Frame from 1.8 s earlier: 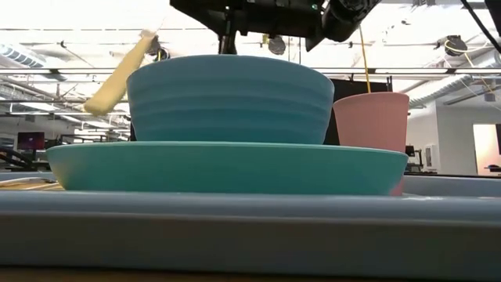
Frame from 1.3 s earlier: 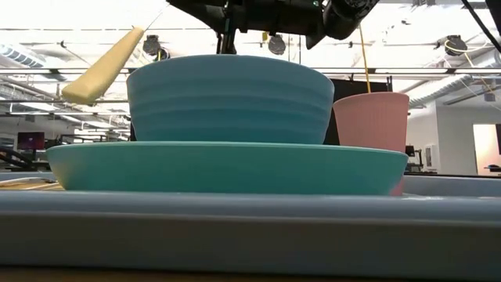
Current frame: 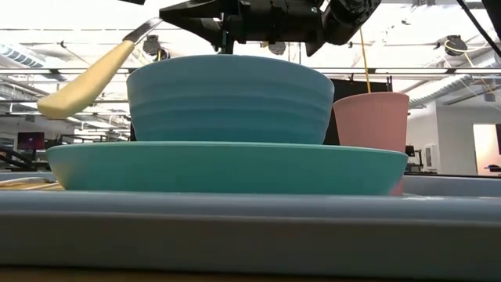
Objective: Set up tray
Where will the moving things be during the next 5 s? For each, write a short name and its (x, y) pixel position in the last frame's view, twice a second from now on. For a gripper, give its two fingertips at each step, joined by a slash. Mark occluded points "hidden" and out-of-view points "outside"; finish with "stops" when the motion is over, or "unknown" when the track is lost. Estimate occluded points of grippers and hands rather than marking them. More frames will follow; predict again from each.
knife with yellow handle: (94, 77) (85, 84) (38, 92) (49, 125) (49, 132) (42, 137) (45, 146) (47, 149) (47, 151) stops
robot's left gripper: (144, 2)/(145, 3) outside (138, 0)/(139, 0) outside stops
robot's right gripper: (160, 11)/(160, 11) (158, 10)/(158, 10) (115, 11)/(115, 11) (120, 37)/(120, 37) (120, 44)/(120, 44) (119, 78)/(119, 78) (125, 104)/(125, 104) (126, 105)/(127, 107) (126, 106)/(127, 107) (130, 111)/(131, 113) (130, 111)/(131, 113)

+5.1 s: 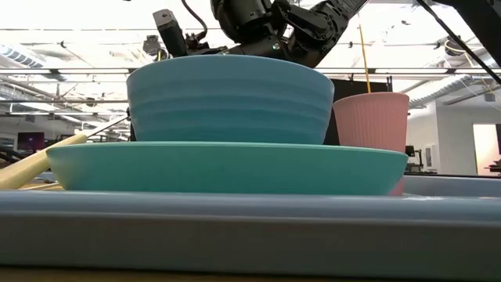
knife with yellow handle: (48, 154) (50, 160) (53, 175) (55, 185) stops
robot's left gripper: outside outside outside outside outside (131, 3)/(132, 3) (130, 5)/(131, 5) (129, 9)/(130, 9) (130, 5)/(131, 4) outside outside
robot's right gripper: (130, 112)/(131, 113) (128, 110)/(136, 122) (126, 108)/(138, 124) (126, 107)/(140, 126) (117, 83)/(130, 103) (115, 78)/(116, 79) (137, 51)/(137, 51) (233, 16)/(233, 16) outside (363, 16)/(363, 16) (382, 20)/(382, 20)

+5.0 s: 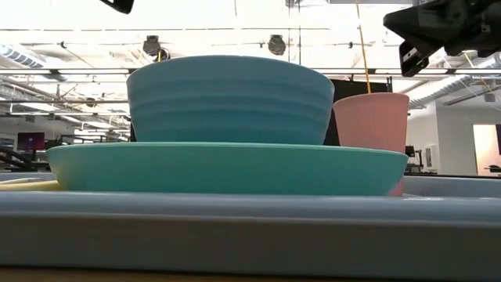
robot's left gripper: outside outside outside outside outside (45, 12)/(43, 11) (48, 16)/(40, 13) stops
robot's right gripper: (382, 20)/(382, 20) (397, 15)/(397, 15) outside (414, 3)/(414, 3) (416, 32)/(416, 32) (417, 44)/(417, 44) (418, 56)/(418, 56) stops

